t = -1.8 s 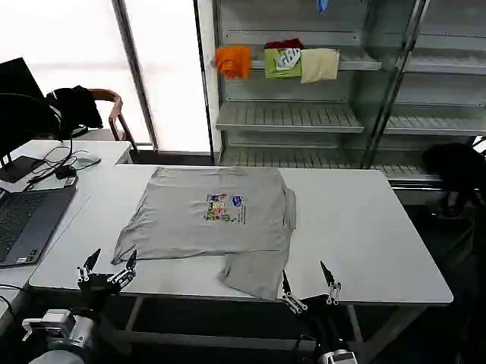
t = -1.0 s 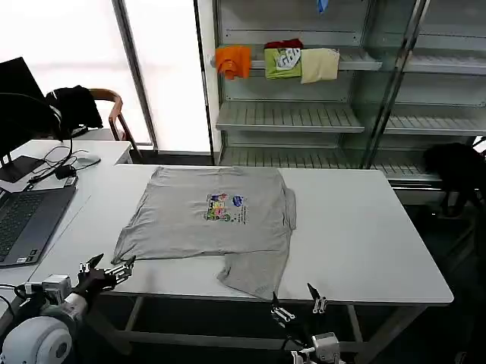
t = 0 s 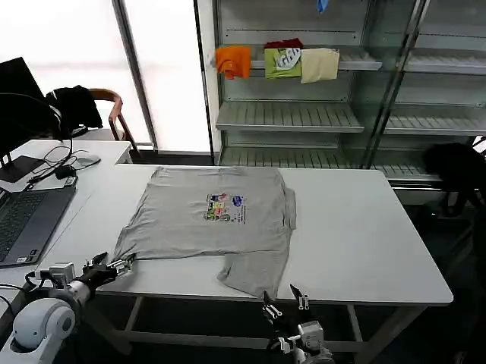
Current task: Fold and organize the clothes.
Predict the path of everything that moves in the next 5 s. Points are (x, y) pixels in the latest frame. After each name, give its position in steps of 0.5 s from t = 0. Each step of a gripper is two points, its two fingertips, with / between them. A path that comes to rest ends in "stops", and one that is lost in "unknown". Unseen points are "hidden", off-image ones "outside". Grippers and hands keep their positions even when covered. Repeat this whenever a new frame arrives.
gray printed T-shirt: (215, 221) (215, 220) (216, 219) (216, 218) (216, 211) (216, 204) (216, 197) stops
robot's left gripper: (110, 251)/(134, 251) (123, 252)/(124, 252) (130, 251)/(130, 251) (129, 232)/(129, 232) (133, 204)/(133, 204) (140, 182)/(140, 182) (141, 182)/(141, 182) (139, 190)/(140, 190) (139, 197)/(147, 196) (125, 199)/(149, 198) (117, 197)/(142, 197)
robot's right gripper: (261, 288)/(283, 282) (266, 281)/(271, 280) (268, 277)/(268, 277) (274, 252)/(274, 252) (278, 212)/(278, 212) (277, 188)/(277, 188) (276, 185)/(276, 185) (276, 189)/(276, 189) (280, 199)/(280, 199) (275, 204)/(297, 197) (292, 200)/(315, 193)

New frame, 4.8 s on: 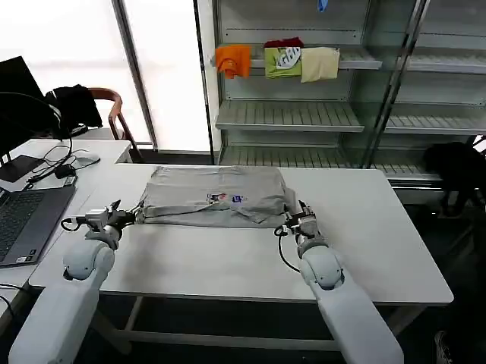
gray printed T-shirt: (218, 197) (218, 197) (218, 197) (218, 197) (217, 199) (217, 199) (217, 199) (217, 199) (218, 205) (219, 217) (220, 234)
robot's left gripper: (118, 197)/(143, 197) (123, 201)/(147, 202) (121, 207)/(144, 206) (136, 213)/(136, 213) (138, 213)/(138, 213) (140, 211)/(140, 211) (140, 210)/(140, 210) (141, 211)/(141, 211) (133, 213)/(134, 213) (124, 234)/(124, 234) (121, 260)/(121, 260)
robot's right gripper: (285, 203)/(308, 196) (289, 210)/(313, 203) (278, 218)/(301, 212) (278, 217)/(279, 217) (279, 222)/(279, 222) (268, 228)/(290, 222) (279, 227)/(281, 227) (278, 227)/(278, 227) (283, 228)/(283, 228) (296, 249)/(296, 249) (300, 275)/(300, 275)

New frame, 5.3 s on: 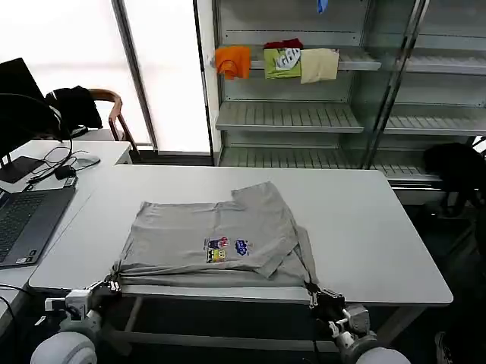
robot's left gripper: (102, 270)/(131, 270) (93, 268)/(126, 269) (96, 225)/(130, 226) (119, 192)/(148, 193) (136, 194)/(160, 196) (142, 196)/(165, 198) (139, 198)/(161, 200) (143, 207)/(150, 207) (148, 209)/(149, 209) (154, 208)/(154, 208) (152, 200)/(152, 200)
robot's right gripper: (303, 283)/(307, 281) (305, 286)/(332, 277) (320, 228)/(349, 219) (285, 180)/(308, 173) (266, 179)/(285, 171) (258, 191)/(276, 182) (256, 196)/(273, 188) (257, 201)/(274, 192) (264, 201)/(264, 201) (262, 198)/(262, 198) (260, 184)/(260, 184)

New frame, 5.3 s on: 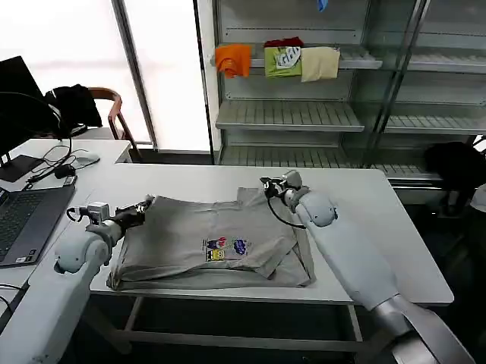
gray printed T-shirt: (217, 242) (217, 243) (218, 244) (218, 244) (219, 244) (219, 244) (219, 246) (218, 253) (217, 260) stops
robot's left gripper: (149, 198)/(149, 198) (144, 203)/(145, 203) (151, 208)/(151, 208) (155, 208)/(155, 208) (155, 208)/(156, 208) (151, 208)/(151, 208) (136, 214)/(136, 214) (122, 228)/(122, 228) (123, 242)/(124, 242) (108, 246)/(137, 248) (89, 244)/(120, 248)
robot's right gripper: (259, 176)/(259, 176) (258, 181)/(278, 169) (262, 184)/(281, 175) (262, 193)/(262, 193) (260, 194)/(260, 194) (262, 178)/(262, 178) (274, 192)/(274, 192) (278, 224)/(278, 224) (282, 242)/(282, 242) (287, 243)/(313, 235) (312, 229)/(340, 224)

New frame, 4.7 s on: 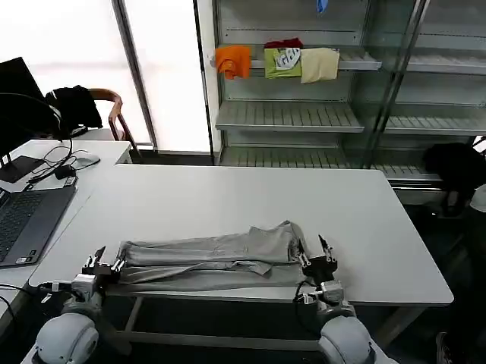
gray printed T-shirt: (218, 262) (218, 262) (218, 262) (218, 262) (219, 262) (216, 259) (159, 249) (174, 249) (180, 251) (186, 252) (192, 253)
robot's left gripper: (101, 244)/(130, 248) (97, 244)/(129, 247) (107, 248)/(137, 245) (115, 256)/(138, 251) (132, 258)/(132, 258) (128, 243)/(128, 243) (71, 213)/(71, 213) (131, 200)/(132, 200) (196, 216)/(222, 221) (222, 218)/(249, 226) (187, 211)/(215, 219)
robot's right gripper: (297, 239)/(323, 233) (321, 223)/(351, 219) (338, 230)/(370, 226) (347, 233)/(380, 229) (347, 232)/(380, 228) (344, 230)/(377, 226) (340, 226)/(374, 222) (342, 226)/(376, 223) (338, 227)/(371, 223) stops

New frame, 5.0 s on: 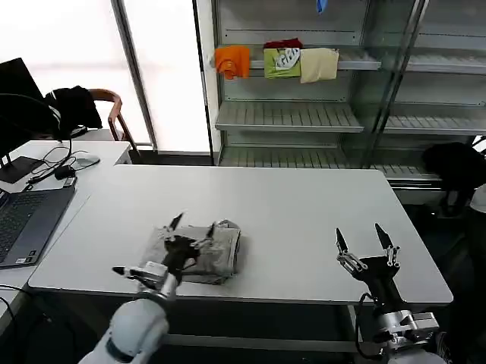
gray printed T-shirt: (192, 253) (192, 253) (192, 253) (193, 253) (186, 250) (126, 222) (120, 219) (152, 229) (171, 231) (186, 232) (186, 232)
robot's left gripper: (187, 211)/(215, 219) (137, 236)/(164, 237) (140, 243)/(164, 241) (158, 244)/(158, 244) (158, 241)/(158, 241) (98, 204)/(98, 204) (109, 179)/(109, 179) (182, 207)/(205, 222) (195, 172)/(222, 184) (155, 179)/(185, 190) (146, 194)/(175, 204)
robot's right gripper: (337, 228)/(371, 224) (337, 228)/(370, 224) (332, 228)/(366, 223) (331, 229)/(364, 224) (329, 227)/(362, 222) (324, 224)/(357, 219) (329, 225)/(362, 220) (325, 225)/(358, 220) (312, 224)/(344, 219) (262, 221)/(289, 218) (220, 229)/(244, 228)

